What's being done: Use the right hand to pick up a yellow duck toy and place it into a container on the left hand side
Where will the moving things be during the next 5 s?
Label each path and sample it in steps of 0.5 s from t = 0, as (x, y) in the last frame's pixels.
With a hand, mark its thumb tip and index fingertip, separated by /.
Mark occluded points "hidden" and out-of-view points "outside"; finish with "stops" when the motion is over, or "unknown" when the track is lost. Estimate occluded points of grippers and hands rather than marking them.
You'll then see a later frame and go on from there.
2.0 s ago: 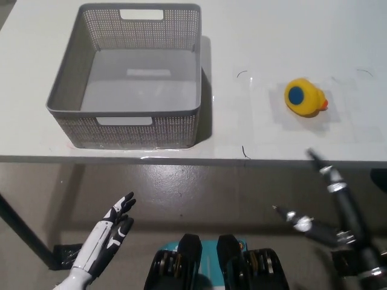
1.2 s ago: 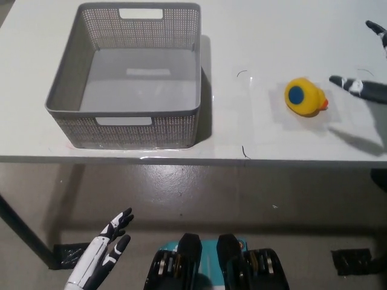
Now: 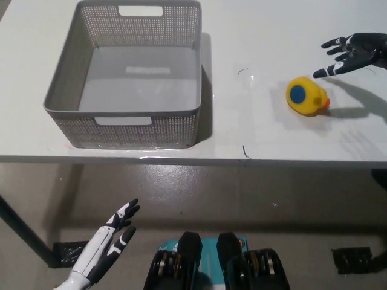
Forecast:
yellow rubber duck: (306, 97) (306, 97) (306, 97) (306, 97) (306, 97) (306, 97) (306, 97) (307, 95) (307, 96) (305, 105) (308, 105)
left robot hand: (135, 227)/(137, 199) (138, 225)/(141, 196) (141, 224)/(146, 195) (144, 223)/(149, 194) (144, 222)/(150, 195) (143, 222)/(149, 199) (142, 224)/(149, 200) (143, 226)/(150, 200) (142, 228)/(149, 201) (141, 226)/(149, 197) (141, 222)/(148, 194)
right robot hand: (313, 76)/(321, 46) (307, 76)/(315, 48) (305, 92)/(307, 58) (287, 92)/(292, 63) (285, 93)/(291, 64) (289, 97)/(292, 66) (291, 102)/(295, 70) (285, 100)/(295, 70) (284, 105)/(297, 73) (285, 120)/(303, 86) (292, 113)/(306, 83)

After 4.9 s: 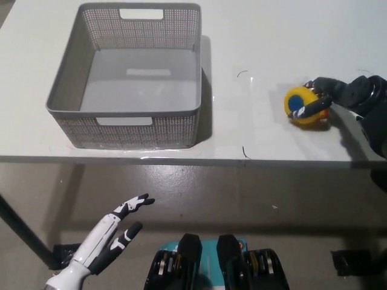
yellow rubber duck: (305, 106) (319, 101) (329, 79) (320, 15) (242, 1) (148, 18) (137, 79) (130, 103) (132, 107) (140, 107) (143, 107)
left robot hand: (141, 223)/(148, 195) (141, 221)/(149, 192) (141, 219)/(148, 191) (141, 220)/(148, 191) (141, 221)/(148, 192) (144, 223)/(150, 194) (146, 232)/(152, 205) (148, 242)/(154, 215) (148, 247)/(154, 222) (147, 252)/(152, 229) (138, 252)/(145, 231)
right robot hand: (289, 116)/(304, 85) (303, 103)/(312, 75) (314, 77)/(319, 52) outside outside (112, 11)/(124, 0) (112, 51)/(131, 15) (137, 44)/(167, 4) (177, 13)/(226, 0) (216, 23)/(272, 0) (252, 160)/(296, 94)

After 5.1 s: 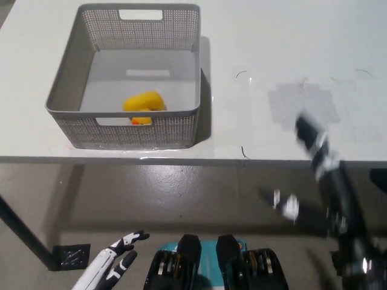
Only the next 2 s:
left robot hand: (135, 252)/(144, 231) (117, 246)/(125, 231) (115, 245)/(122, 229) (120, 242)/(126, 225) (115, 235)/(122, 217)
right robot hand: (259, 192)/(301, 117) (245, 262)/(270, 208) (245, 260)/(265, 211) (253, 265)/(275, 214) (264, 270)/(289, 219)

